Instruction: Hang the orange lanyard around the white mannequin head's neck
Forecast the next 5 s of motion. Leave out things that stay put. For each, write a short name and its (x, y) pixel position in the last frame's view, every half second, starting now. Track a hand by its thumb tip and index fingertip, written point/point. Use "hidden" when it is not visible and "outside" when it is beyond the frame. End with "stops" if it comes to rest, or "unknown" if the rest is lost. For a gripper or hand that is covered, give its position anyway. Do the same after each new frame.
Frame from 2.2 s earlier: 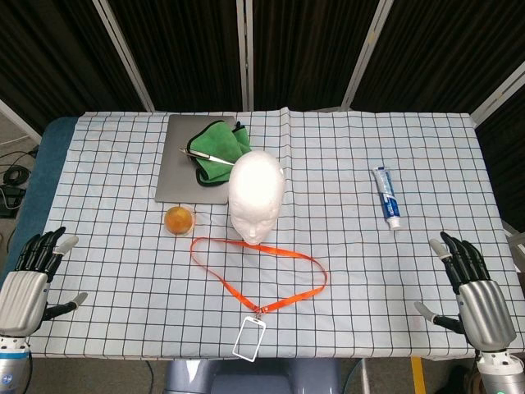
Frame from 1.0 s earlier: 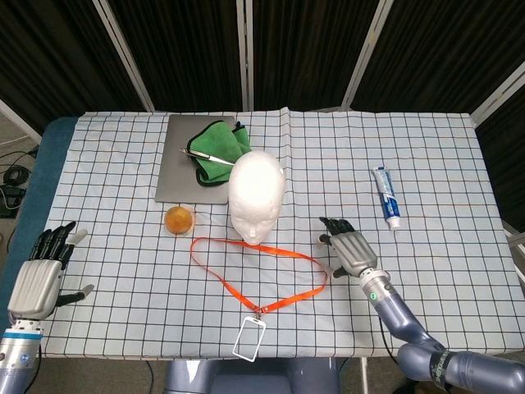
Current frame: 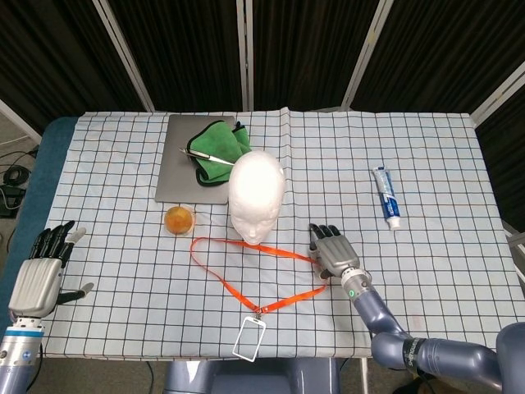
orange lanyard with badge holder: (258, 291) (259, 291) (260, 291) (260, 291) (260, 291) (261, 291) (261, 292) (259, 293) (251, 284) (244, 250) (243, 228)
left hand: (92, 284)/(84, 229) (106, 276)/(102, 227) (157, 238)/(165, 222) (199, 233)/(205, 223) (213, 236)/(219, 231) (215, 238)/(217, 235) (216, 240)/(219, 237) (211, 241)/(214, 238) (190, 235)/(193, 232) (174, 213)/(176, 209) (182, 191)/(185, 188)
right hand: (314, 265)/(313, 259) (317, 269)/(315, 264) (320, 270)/(317, 265) (320, 270)/(317, 265) (318, 269)/(317, 264) (317, 270)/(315, 265) (316, 269)/(314, 264) (311, 269)/(310, 265) (306, 262)/(304, 258) (302, 237)/(299, 233) (299, 206)/(298, 202)

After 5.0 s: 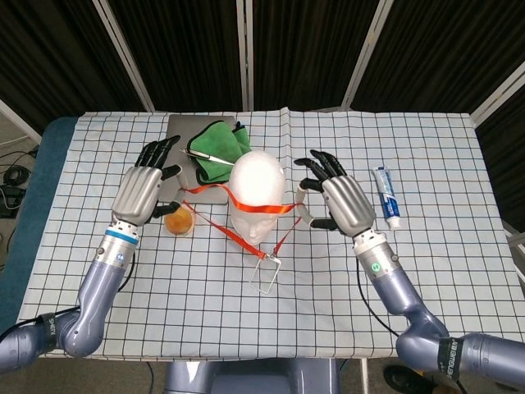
orange lanyard with badge holder: (243, 228) (249, 209) (253, 195) (260, 201) (259, 200) (259, 200) (259, 200) (259, 200) (259, 201) (257, 208) (256, 222)
left hand: (182, 191)/(185, 188) (192, 166)/(194, 162) (189, 156)/(192, 153) (188, 158)/(198, 114) (184, 176)/(183, 115) (140, 218)/(137, 156) (106, 256)/(99, 197) (104, 261)/(94, 203) (104, 262)/(95, 203) (106, 263)/(98, 205) (108, 263)/(100, 205)
right hand: (299, 206)/(298, 202) (305, 172)/(304, 167) (313, 153)/(313, 148) (308, 162)/(317, 99) (331, 150)/(331, 105) (347, 207)/(331, 175) (337, 263)/(311, 240) (294, 271)/(270, 252) (289, 268)/(270, 254) (288, 284)/(266, 270) (293, 304)/(270, 292)

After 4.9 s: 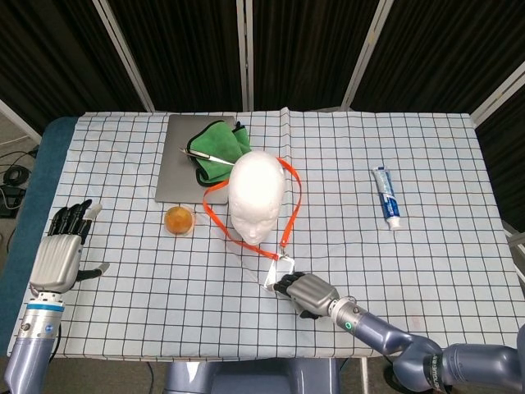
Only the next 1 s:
orange lanyard with badge holder: (255, 218) (258, 233) (258, 238)
right hand: (290, 300)/(268, 288) (300, 322)/(274, 310) (317, 321)/(287, 306)

